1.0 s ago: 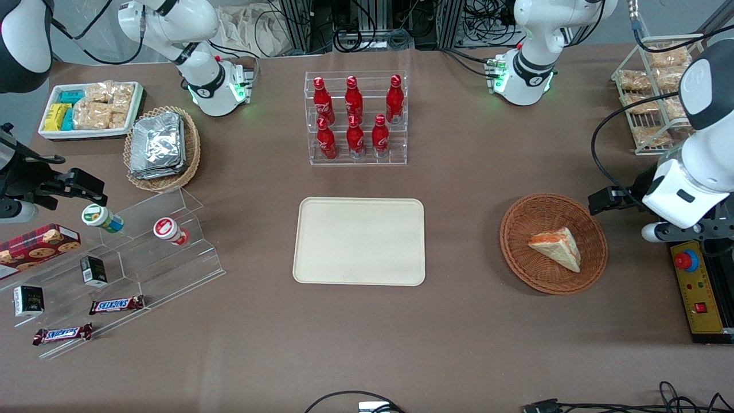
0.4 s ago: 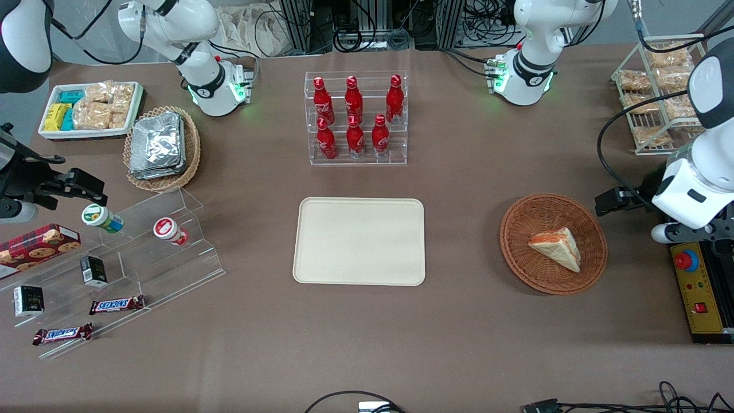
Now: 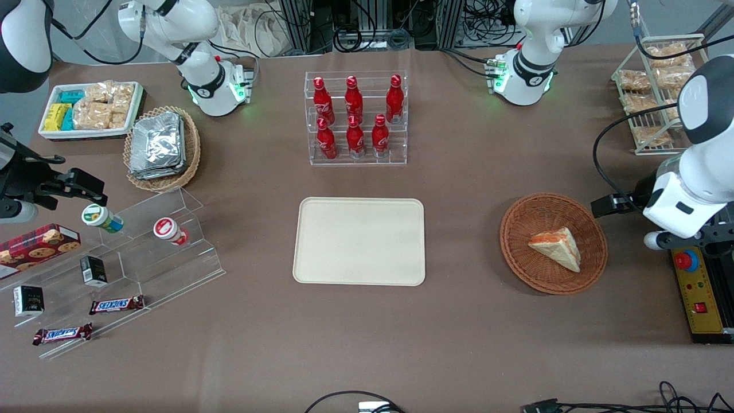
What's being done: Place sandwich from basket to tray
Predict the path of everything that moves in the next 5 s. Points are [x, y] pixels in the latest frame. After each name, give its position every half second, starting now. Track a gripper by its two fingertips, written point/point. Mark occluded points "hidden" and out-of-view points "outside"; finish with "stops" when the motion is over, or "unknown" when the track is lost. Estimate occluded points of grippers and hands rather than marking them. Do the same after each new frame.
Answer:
triangular sandwich: [557, 248] [557, 248] [557, 248] [557, 248] [557, 248] [557, 248] [567, 251] [576, 246] hidden hidden hidden
gripper: [596, 213]/[639, 206] [588, 231]/[620, 212] [577, 246]/[596, 220] [563, 256]/[576, 229] [554, 256]/[567, 230] [553, 252]/[559, 240] [564, 251]/[567, 244] [589, 241]/[595, 235] [524, 226]/[533, 224] [434, 231]/[442, 230] [407, 233]/[414, 233]

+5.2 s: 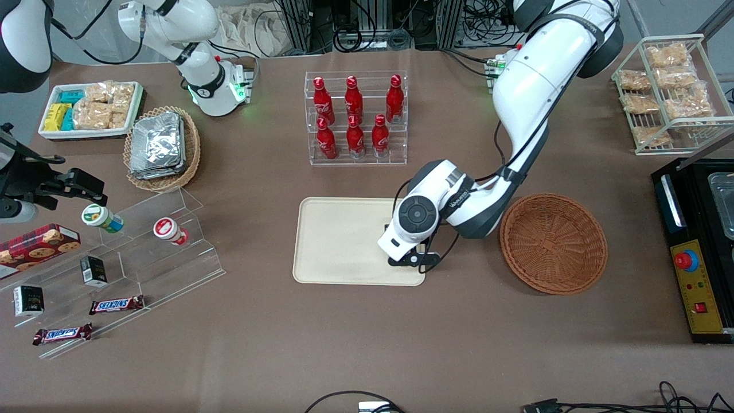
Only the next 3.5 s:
gripper: [406, 233]/[413, 233] [400, 234]/[420, 233] [403, 230]/[434, 227] [428, 212]/[460, 208] [463, 205]/[499, 200] [512, 222]/[550, 211] [570, 206]/[611, 199] [603, 192]/[647, 189]

